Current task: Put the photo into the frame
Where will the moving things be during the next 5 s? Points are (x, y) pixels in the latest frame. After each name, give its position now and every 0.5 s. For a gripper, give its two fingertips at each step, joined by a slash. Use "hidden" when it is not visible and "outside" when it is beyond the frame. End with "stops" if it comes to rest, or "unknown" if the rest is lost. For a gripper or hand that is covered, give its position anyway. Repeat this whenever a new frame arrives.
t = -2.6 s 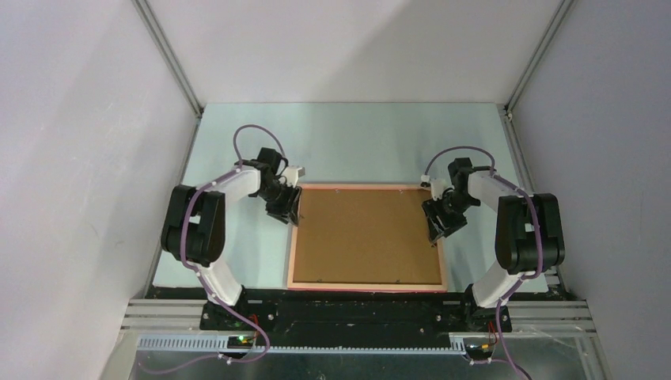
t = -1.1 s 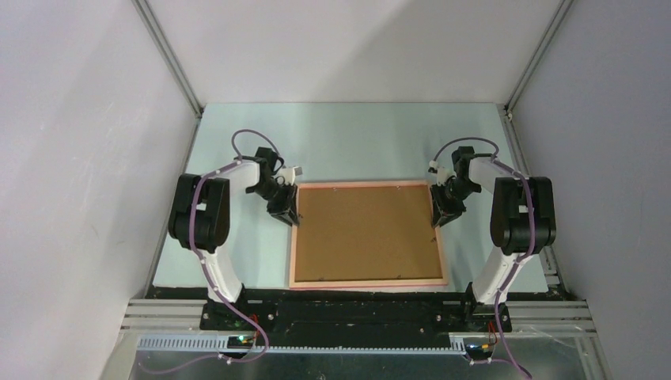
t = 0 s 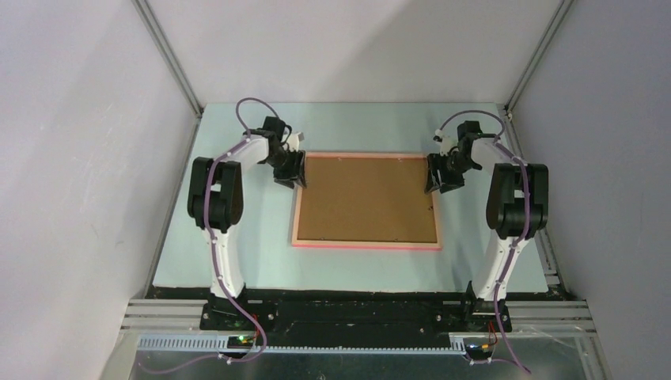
pink picture frame with photo: (366, 199) (366, 199) (366, 199) (366, 199) (366, 199) (366, 199) (366, 199) (366, 197) (367, 187) (370, 181) (373, 182)
robot's left gripper: (295, 187)/(305, 186) (275, 168)/(297, 171) (274, 177)/(300, 191) (292, 183)/(314, 204) (295, 195)/(313, 218) (293, 200)/(311, 222) (286, 200)/(305, 221) (283, 198)/(302, 221) (308, 192)/(319, 224) (343, 185)/(344, 215) (348, 193)/(348, 201)
robot's right gripper: (426, 191)/(440, 191) (421, 188)/(444, 176) (418, 192)/(443, 177) (397, 228)/(413, 206) (388, 248)/(396, 224) (392, 256)/(397, 237) (394, 247)/(396, 242) (395, 246)/(395, 243) (392, 222)/(393, 219) (398, 208)/(398, 206) (402, 206)/(404, 199)

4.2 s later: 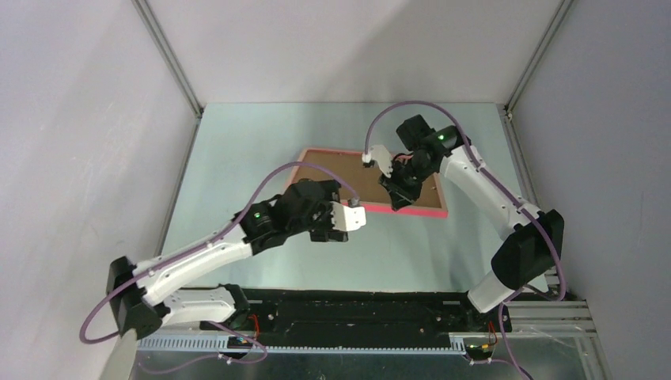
pink picture frame with photo: (367, 181) (372, 182) (373, 182) (366, 176) (359, 171) (351, 166) (340, 162) (336, 163) (338, 169) (340, 175) (343, 181)
robot's left gripper: (328, 188)/(334, 221) (347, 190)/(347, 206) (347, 193)/(347, 201) (349, 183)/(350, 190) (346, 164)/(349, 170) (337, 145)/(342, 149) (320, 136)/(325, 137) (308, 140)/(312, 139) (300, 160)/(304, 158) (300, 173)/(304, 171) (304, 188)/(311, 184)
robot's right gripper: (394, 208)/(394, 205) (400, 208)/(401, 205) (407, 202)/(415, 186) (429, 178)/(450, 157) (432, 173)/(456, 155) (436, 168)/(462, 155) (429, 170)/(452, 161) (423, 175)/(444, 168) (418, 183)/(438, 176) (408, 187)/(425, 183) (396, 198)/(411, 199)

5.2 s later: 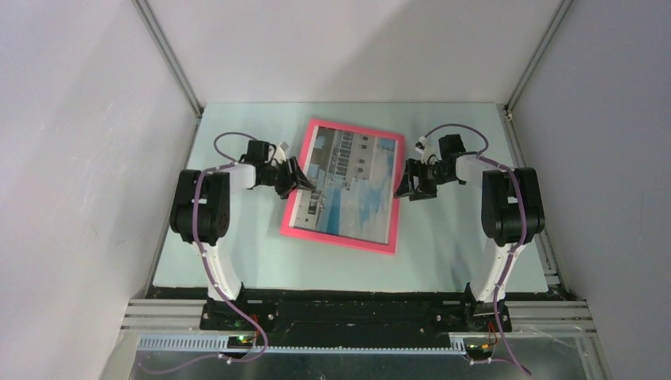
pink picture frame with photo: (345, 185) (345, 185) (346, 189) (349, 191) (360, 193) (383, 194) (405, 195) (407, 195) (407, 196) (406, 197) (396, 199)
robot's left gripper: (304, 195)/(314, 189) (304, 195)/(320, 185) (294, 200)/(314, 195) (294, 202)/(314, 201) (304, 215)/(325, 222) (345, 224)/(363, 235) (368, 230)/(384, 240) (336, 152)/(358, 157) (330, 153)/(351, 152) (336, 157)/(356, 154) (322, 173)/(342, 171)
robot's right gripper: (395, 196)/(409, 199) (395, 193)/(408, 197) (397, 196)/(411, 199) (402, 200)/(417, 202) (410, 201)/(426, 202) (431, 193)/(448, 196) (468, 189)/(491, 191) (471, 226)/(493, 224) (472, 238)/(493, 233) (466, 242)/(485, 235) (467, 235)/(486, 230)

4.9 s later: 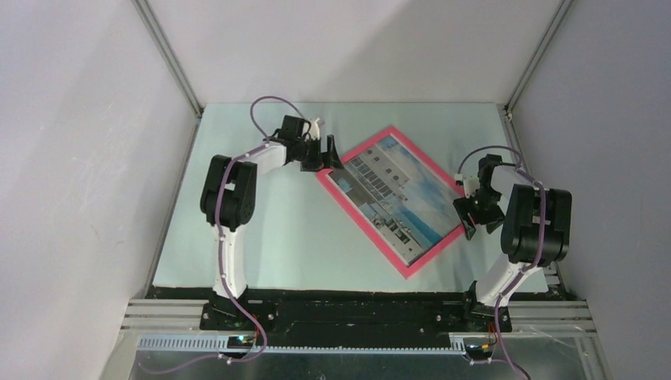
pink picture frame with photo: (398, 198) (371, 202) (359, 194) (356, 190) (355, 185) stops
robot's left gripper: (325, 171)/(344, 169) (301, 202)/(321, 202) (290, 222)/(310, 219) (285, 204)/(306, 201) (288, 190)/(309, 185) (286, 182)/(308, 179) (258, 159)/(285, 159) (219, 165)/(249, 160) (188, 172)/(224, 165) (190, 186)/(226, 180) (201, 196)/(235, 191)
robot's right gripper: (468, 237)/(486, 232) (452, 207)/(470, 198) (425, 170)/(442, 161) (418, 170)/(436, 163) (423, 175)/(441, 170) (429, 175)/(450, 172) (447, 163)/(475, 159) (467, 155)/(498, 156) (478, 168)/(514, 169) (467, 198)/(502, 195) (469, 202)/(505, 198)

